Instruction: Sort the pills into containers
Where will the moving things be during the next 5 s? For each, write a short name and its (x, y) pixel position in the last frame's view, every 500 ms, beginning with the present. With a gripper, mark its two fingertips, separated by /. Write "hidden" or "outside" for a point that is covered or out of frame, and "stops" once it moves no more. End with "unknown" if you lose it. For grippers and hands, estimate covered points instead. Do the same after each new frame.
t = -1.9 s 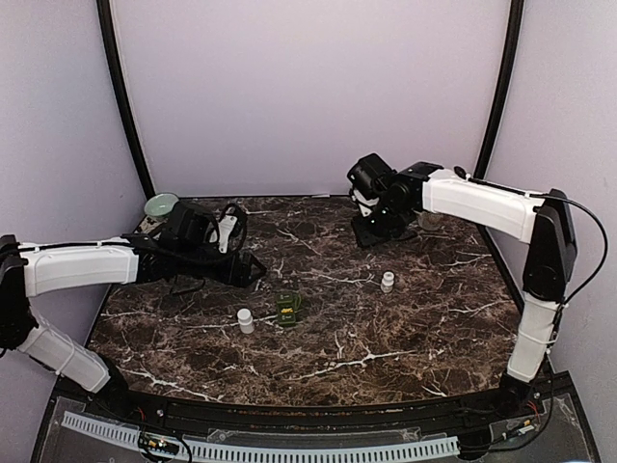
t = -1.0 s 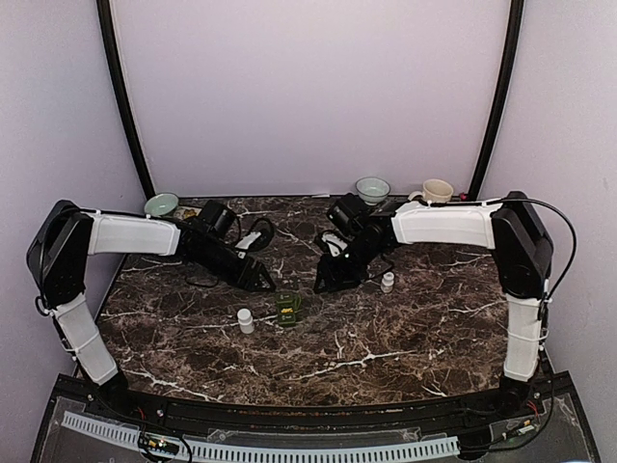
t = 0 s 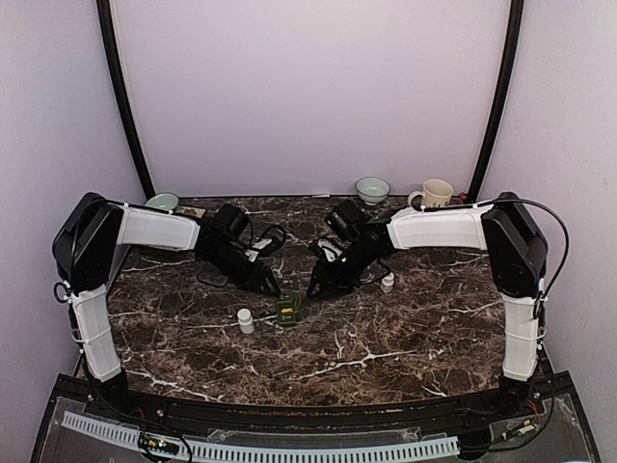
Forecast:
robot's left gripper: (269, 292)/(278, 294) (270, 292)/(280, 294) (270, 295)/(280, 296) (271, 294)/(281, 296) (272, 293)/(281, 295) (274, 294)/(284, 297) (276, 297)/(286, 300) (277, 300)/(287, 303) (279, 292)/(290, 295) (275, 290)/(286, 293) (267, 295)/(275, 299)
robot's right gripper: (308, 297)/(320, 298) (309, 301)/(320, 301) (305, 299)/(315, 299) (301, 299)/(312, 300) (306, 306)/(317, 306) (302, 311)/(313, 310) (295, 306)/(306, 305) (290, 306)/(302, 305) (294, 302)/(305, 301) (300, 307)/(311, 306) (297, 308)/(308, 306)

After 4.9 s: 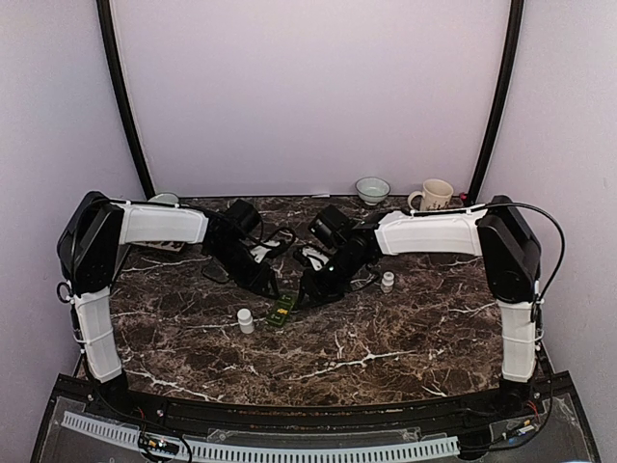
robot's left gripper: (268, 294)/(277, 298) (266, 294)/(273, 297) (266, 308)/(273, 313) (262, 312)/(269, 316) (262, 312)/(269, 316) (262, 313)/(270, 317) (262, 311)/(270, 315) (263, 312)/(270, 315) (264, 311)/(271, 314) (264, 307)/(271, 310) (266, 302)/(279, 308)
robot's right gripper: (299, 308)/(310, 306) (295, 308)/(307, 306) (295, 307)/(307, 306) (294, 306)/(305, 305) (292, 306)/(303, 304) stops

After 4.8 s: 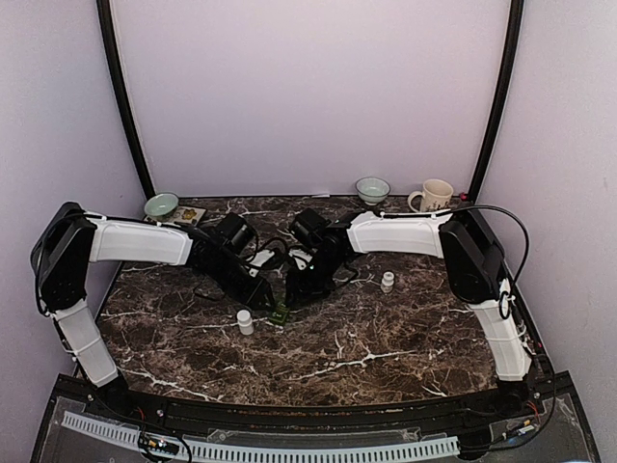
robot's left gripper: (265, 304)/(274, 308) (267, 303)/(279, 308) (269, 302)/(279, 304) (271, 303)/(279, 305) (273, 304)/(279, 305) (270, 301)/(280, 303) (273, 303)/(281, 304) (274, 310)/(279, 310) (278, 315)/(281, 314) (271, 300)/(278, 300) (271, 304)/(281, 303)
robot's right gripper: (288, 306)/(301, 304) (287, 306)/(301, 304) (288, 306)/(301, 305) (288, 306)/(301, 305) (288, 307)/(301, 306) (286, 306)/(302, 305) (289, 296)/(305, 295) (296, 300)/(305, 299) stops

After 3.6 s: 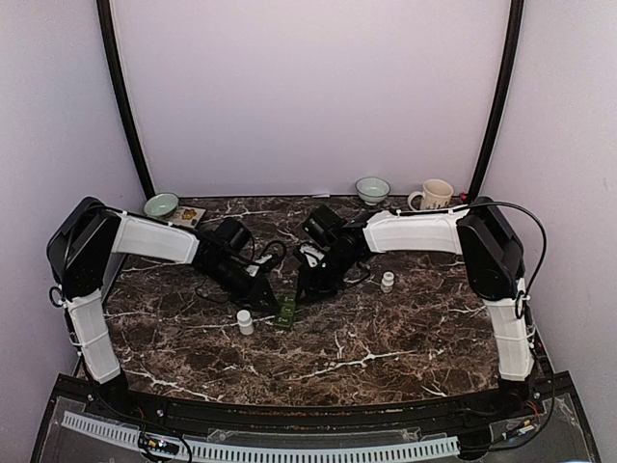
robot's left gripper: (275, 311)/(279, 311) (277, 313)/(280, 312) (270, 300)/(278, 300) (273, 304)/(282, 303) stops
robot's right gripper: (297, 302)/(306, 302) (300, 306)/(307, 305) (299, 304)/(308, 304) (294, 302)/(308, 302) (291, 306)/(304, 306) (289, 310)/(302, 310) (289, 312)/(298, 312) (289, 312)/(298, 312) stops

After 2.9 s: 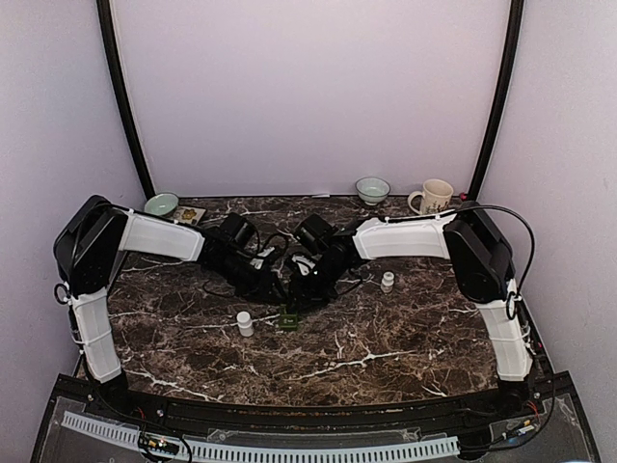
robot's right gripper: (289, 312)/(298, 312) (289, 312)/(298, 312) (290, 312)/(298, 312) (292, 312)/(299, 311) (292, 310)/(299, 310) (300, 301)/(313, 297) (305, 301)/(321, 298) (285, 310)/(306, 305) (282, 315)/(305, 309) (281, 320)/(304, 314) (285, 321)/(301, 316)

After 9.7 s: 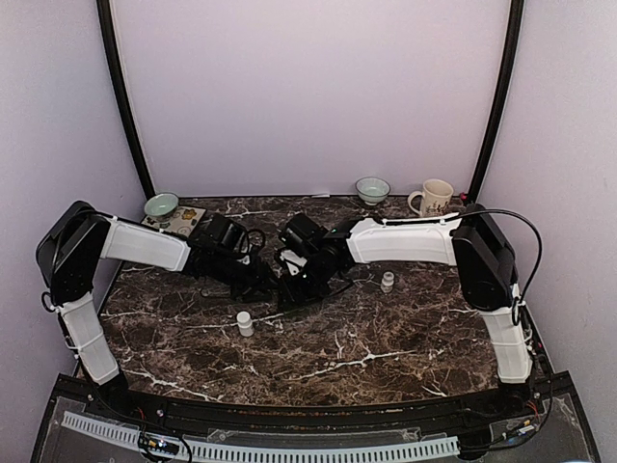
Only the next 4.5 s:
robot's right gripper: (281, 308)/(295, 305) (283, 309)/(297, 305) (285, 314)/(299, 309) stops

